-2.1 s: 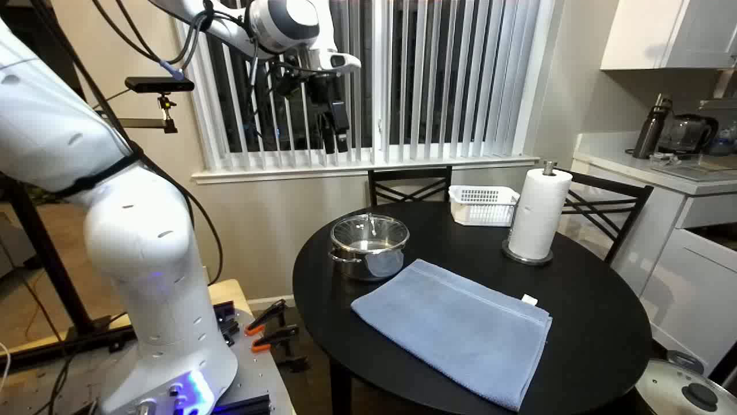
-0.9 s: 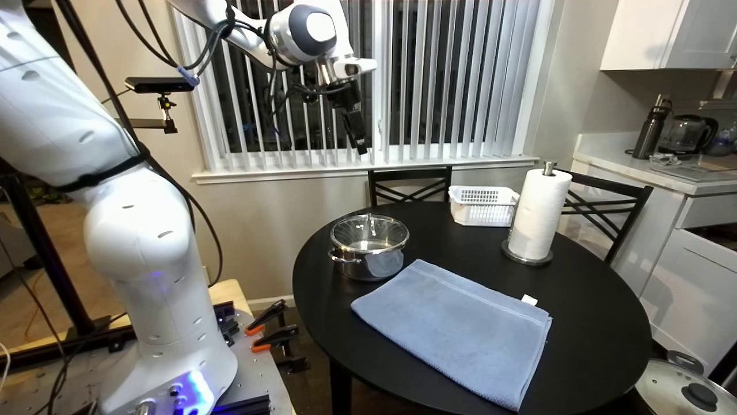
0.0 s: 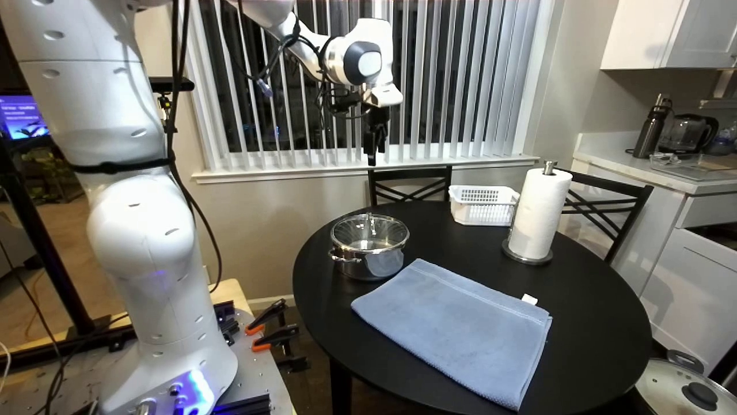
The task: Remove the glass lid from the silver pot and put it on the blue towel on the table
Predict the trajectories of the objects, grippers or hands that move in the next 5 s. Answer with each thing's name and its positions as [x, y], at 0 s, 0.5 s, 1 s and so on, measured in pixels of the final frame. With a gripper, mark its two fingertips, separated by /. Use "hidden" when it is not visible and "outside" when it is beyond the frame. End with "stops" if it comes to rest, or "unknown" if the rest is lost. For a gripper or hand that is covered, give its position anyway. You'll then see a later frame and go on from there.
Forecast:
gripper: [373, 166]/[382, 154] [369, 169]/[384, 158] [374, 170]/[390, 160] [366, 186]/[386, 178] [362, 200]/[385, 195] [358, 206]/[382, 205] [354, 212]/[381, 213] [350, 215]/[376, 212] [357, 222]/[383, 218] [361, 221]/[384, 216] [365, 220]/[375, 216]

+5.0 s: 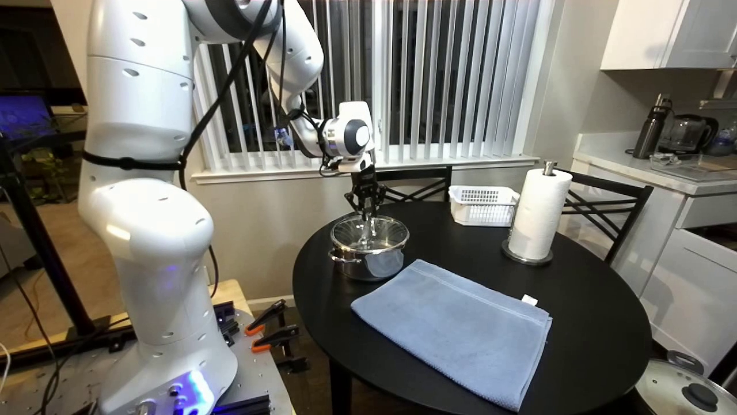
glass lid: [370, 233] [367, 234] [367, 232] [374, 227] [381, 235] [388, 248] [394, 262] [411, 267] [428, 272] [441, 276] [447, 276]
gripper: [365, 220]/[375, 216] [365, 220]/[370, 218] [366, 217]/[370, 216] [371, 210]/[376, 208] [381, 219]/[386, 218] [385, 224]/[391, 224] [393, 241]/[399, 241] [392, 241]/[398, 243] [422, 248]/[429, 251] [446, 249]/[452, 252] [448, 245]/[455, 247]

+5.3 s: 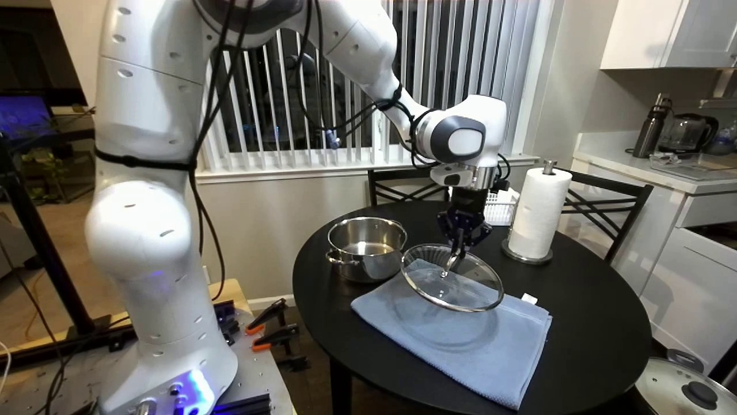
glass lid: [451, 277] [437, 262] [430, 263] [418, 275] [406, 287] [398, 295] [396, 296] [399, 297] [404, 292] [399, 303] [411, 297]
silver pot: [366, 249] [362, 249] [358, 247] [356, 245] stops
gripper: [454, 256]/[461, 259] [439, 243]/[444, 245] [431, 245]/[436, 247] [416, 256]/[420, 259] [406, 274]/[409, 277] [403, 274]/[406, 277] [401, 275]/[404, 279] [405, 278]/[408, 281] [409, 273]/[412, 277] [401, 283]/[404, 287] [396, 284]/[398, 288]

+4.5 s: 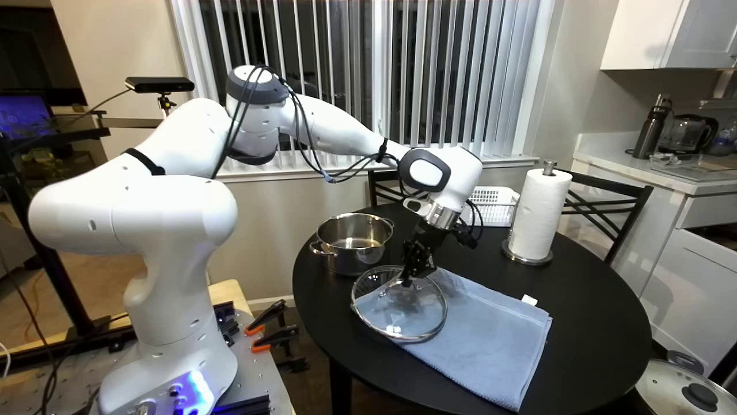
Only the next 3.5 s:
glass lid: [398, 303] [411, 298] [423, 292] [435, 287] [448, 294] [459, 310] [459, 333] [459, 333]
gripper: [402, 283]/[405, 286] [396, 284]/[398, 288] [412, 278]/[415, 281] [431, 270]/[434, 273] [440, 268]/[444, 269] [452, 289]/[456, 292] [458, 286]/[466, 292] [458, 286]/[466, 292]

